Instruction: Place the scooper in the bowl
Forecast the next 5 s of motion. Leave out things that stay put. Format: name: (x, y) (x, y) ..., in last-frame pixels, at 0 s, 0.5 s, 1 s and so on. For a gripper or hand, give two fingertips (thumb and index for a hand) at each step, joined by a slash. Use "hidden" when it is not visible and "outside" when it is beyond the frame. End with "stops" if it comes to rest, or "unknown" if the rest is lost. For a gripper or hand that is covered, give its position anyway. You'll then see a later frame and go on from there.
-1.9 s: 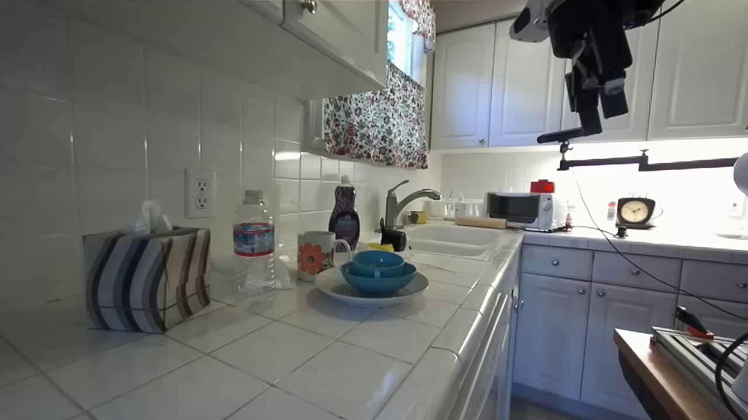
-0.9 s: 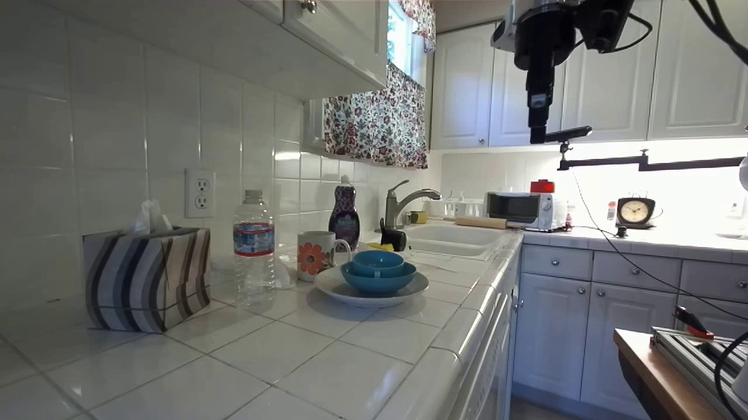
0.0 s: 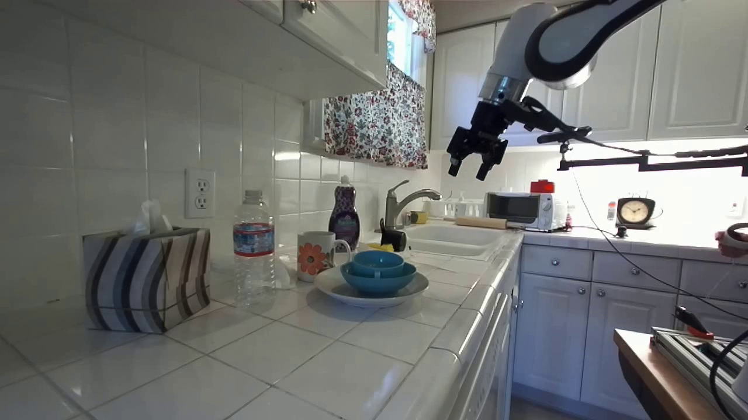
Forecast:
black scooper: (393, 238) (393, 238) (393, 238) (393, 238) (393, 238) (393, 238) (393, 238) (394, 237) (402, 232) (401, 227) (394, 217)
human hand: (725, 233)/(718, 243) outside outside (721, 215)/(712, 229) (714, 217)/(705, 231) (709, 225)/(701, 238) (711, 229)/(704, 242) (722, 213)/(715, 226) outside outside outside
gripper: (479, 179)/(453, 175) (477, 186)/(450, 183) (470, 195)/(437, 188) (452, 209)/(422, 200) (425, 218)/(400, 208) (399, 220)/(377, 209) (393, 228)/(381, 222) (386, 226)/(385, 225) (392, 218)/(391, 218) (394, 212)/(393, 211) (388, 198)/(387, 197)

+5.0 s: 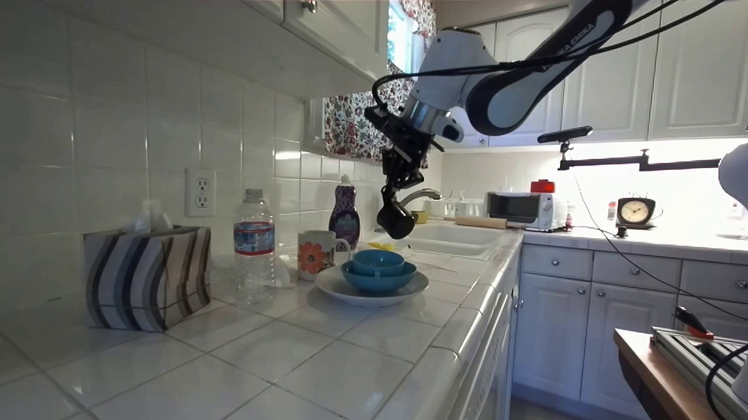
black scooper: (394, 217) (402, 194) (395, 198) (387, 204) (372, 210) (350, 211) (344, 214) (353, 220) (365, 232) (373, 242) (375, 248)
gripper: (388, 198)/(387, 197) (398, 174)/(397, 173) (392, 182)/(391, 181) (393, 184)/(392, 183) (369, 192)/(368, 190) (346, 190)/(344, 188) (341, 192)/(340, 190) (348, 201)/(346, 199) (360, 216)/(358, 215) (367, 222)/(365, 220) (378, 227)/(358, 211)

